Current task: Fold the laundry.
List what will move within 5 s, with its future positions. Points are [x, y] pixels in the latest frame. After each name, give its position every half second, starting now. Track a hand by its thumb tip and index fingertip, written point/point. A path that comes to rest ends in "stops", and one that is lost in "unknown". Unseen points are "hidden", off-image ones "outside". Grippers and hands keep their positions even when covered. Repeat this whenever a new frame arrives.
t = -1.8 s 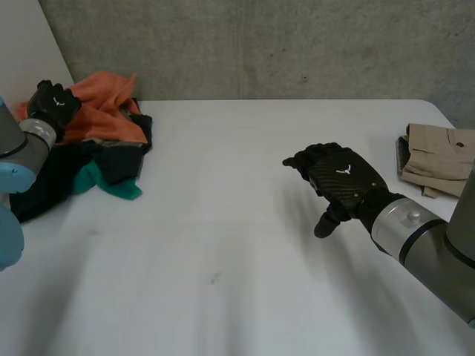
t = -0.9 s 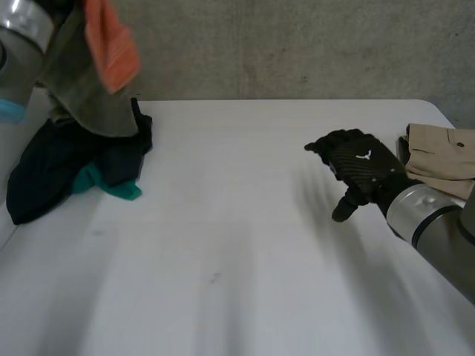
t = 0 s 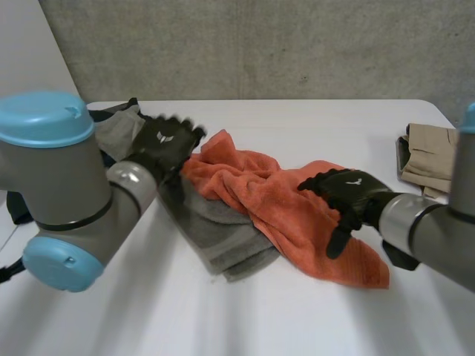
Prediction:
orange towel: [282, 208] [303, 186] [318, 186] [303, 196] [289, 205] [287, 196] [270, 211] [264, 215] [262, 213] [266, 201] [237, 169]
grey towel: [194, 200] [201, 203] [209, 206] [134, 172] [73, 155] stops
left robot hand: [179, 200]/[203, 133] [186, 187]/[205, 152] [183, 184]/[197, 161] [111, 139]/[116, 89] [173, 189]/[195, 126] [203, 164]/[217, 131] [192, 168]/[207, 117] [142, 208]/[158, 154] [148, 214]/[156, 186] [139, 172]/[149, 157] [137, 154]/[148, 136]
right robot hand: [331, 256]/[299, 188] [348, 177]/[335, 139] [374, 162]/[369, 137] [348, 185]/[338, 159] [310, 183]/[294, 155] [342, 162]/[330, 136] [348, 165]/[338, 115] [346, 270]/[321, 200] [348, 257]/[328, 221] [403, 198]/[390, 172] [404, 177]/[390, 141]

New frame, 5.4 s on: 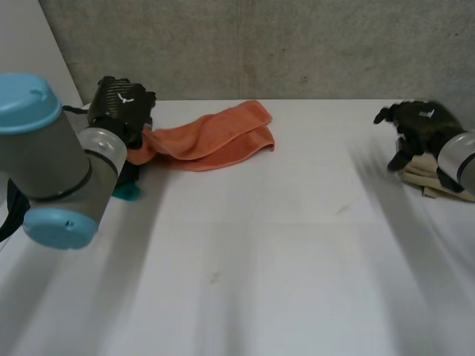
orange towel: [206, 139] [174, 166] [189, 208] [231, 141] [256, 63] [268, 154] [270, 175] [269, 181] [269, 179] [270, 142] [271, 105]
left robot hand: [138, 145]/[149, 124] [108, 100]/[123, 62] [99, 118]/[113, 86] outside outside [142, 184]/[151, 162] [145, 202]/[159, 180] [143, 202]/[165, 178] [135, 186]/[161, 162] [105, 109]/[121, 88] [76, 31]/[80, 15]
right robot hand: [391, 168]/[375, 122] [299, 198]/[288, 148] [338, 166]/[330, 138] outside outside [394, 196]/[385, 179] [398, 222]/[388, 205] [401, 225]/[389, 209] [409, 212]/[396, 195] [435, 131]/[422, 111] [460, 50]/[449, 26]

